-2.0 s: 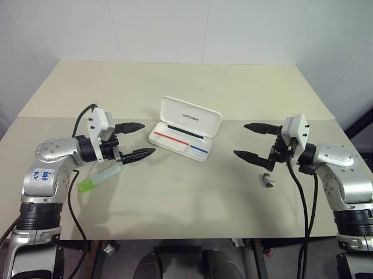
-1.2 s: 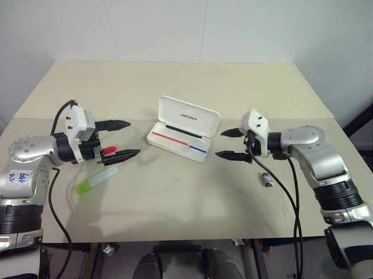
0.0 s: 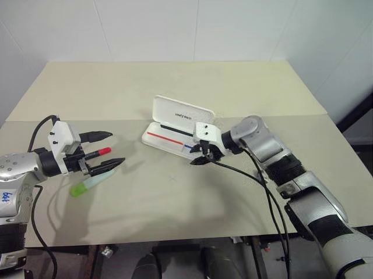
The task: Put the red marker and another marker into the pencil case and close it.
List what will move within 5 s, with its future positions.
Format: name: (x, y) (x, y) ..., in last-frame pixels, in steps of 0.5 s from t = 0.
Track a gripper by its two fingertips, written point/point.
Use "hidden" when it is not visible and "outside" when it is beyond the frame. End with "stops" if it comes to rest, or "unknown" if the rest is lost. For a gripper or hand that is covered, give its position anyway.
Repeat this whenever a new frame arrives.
white pencil case: (178, 128) (178, 128) (172, 130) (191, 143) (199, 155) stops
left gripper: (113, 134)/(125, 159) (112, 128)/(126, 153) (114, 127)/(127, 152) (124, 130)/(137, 155) (131, 133)/(142, 158) (132, 132)/(142, 157) (129, 134)/(140, 159) (100, 138)/(111, 163) (77, 142)/(84, 165) (81, 147)/(88, 164) (88, 153)/(92, 161)
right gripper: (189, 152)/(190, 163) (186, 153)/(186, 163) (191, 155)/(190, 159) (213, 168)/(213, 173) (222, 181)/(222, 187) (216, 177)/(218, 189) (210, 173)/(213, 192) (205, 142)/(210, 176) (211, 122)/(211, 156) (213, 120)/(211, 154) (216, 118)/(212, 153)

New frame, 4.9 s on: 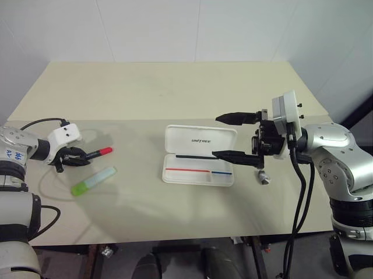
red-capped black marker: (89, 156) (97, 150) (137, 148) (169, 154) (200, 160) stops
left gripper: (87, 154)/(91, 163) (95, 149)/(97, 154) (133, 146)/(135, 153) (165, 151)/(166, 159) (196, 156)/(198, 164) (194, 153)/(194, 169) (190, 150)/(188, 174) (148, 143)/(149, 170) (97, 157)/(103, 181) (87, 172)/(94, 193) (96, 172)/(101, 190)
right gripper: (215, 119)/(212, 153) (217, 117)/(213, 151) (217, 119)/(213, 151) (231, 124)/(223, 155) (244, 130)/(233, 160) (240, 128)/(229, 158) (234, 125)/(224, 156) (219, 125)/(216, 159) (207, 128)/(208, 164) (204, 131)/(204, 167) (206, 132)/(205, 167)

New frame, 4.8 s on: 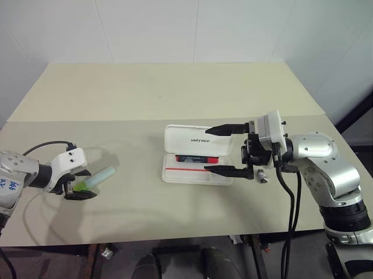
green-capped translucent marker: (93, 182) (104, 174) (129, 168) (167, 168) (186, 171) (188, 174) stops
small black and grey eraser: (263, 177) (263, 177) (263, 177) (263, 177) (263, 177) (263, 177) (263, 177) (263, 177) (263, 177) (262, 174) (249, 167)
left gripper: (91, 174)/(97, 195) (102, 168)/(106, 183) (126, 163)/(128, 175) (164, 162)/(165, 175) (184, 164)/(183, 178) (189, 163)/(186, 180) (177, 157)/(172, 181) (167, 148)/(163, 177) (164, 139)/(161, 169) (161, 133)/(159, 164) (162, 133)/(160, 164)
right gripper: (205, 132)/(204, 167) (208, 132)/(207, 167) (217, 134)/(214, 167) (231, 140)/(225, 169) (239, 143)/(230, 172) (241, 140)/(230, 169) (254, 145)/(241, 170) (272, 156)/(259, 172) (268, 166)/(260, 175) (258, 168)/(254, 174) (247, 162)/(245, 169)

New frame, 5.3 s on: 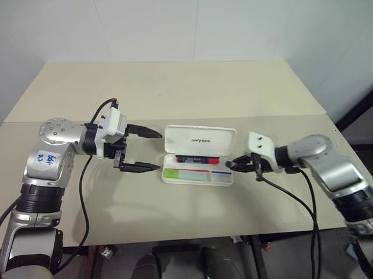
white pencil case: (199, 155) (199, 155) (199, 155) (199, 155) (199, 155) (200, 157) (201, 160) (202, 168) stops
small black and grey eraser: (231, 165) (224, 176) (223, 178) (223, 178) (223, 178) (223, 178) (223, 178) (223, 178) hidden hidden hidden
left gripper: (163, 137)/(161, 167) (162, 138)/(162, 169) (162, 136)/(162, 168) (154, 134)/(155, 165) (142, 131)/(143, 149) (151, 133)/(151, 135) (170, 136)/(170, 138) (183, 154)/(183, 156) (191, 164)/(191, 166) (177, 151)/(179, 157) (155, 134)/(159, 146)
right gripper: (231, 161)/(230, 169) (224, 169)/(222, 178) (219, 161)/(217, 178) (230, 143)/(227, 167) (250, 136)/(242, 162) (248, 130)/(239, 157) (245, 127)/(235, 154) (244, 127)/(233, 153) (242, 126)/(230, 152) (240, 128)/(230, 153) (240, 130)/(230, 154)

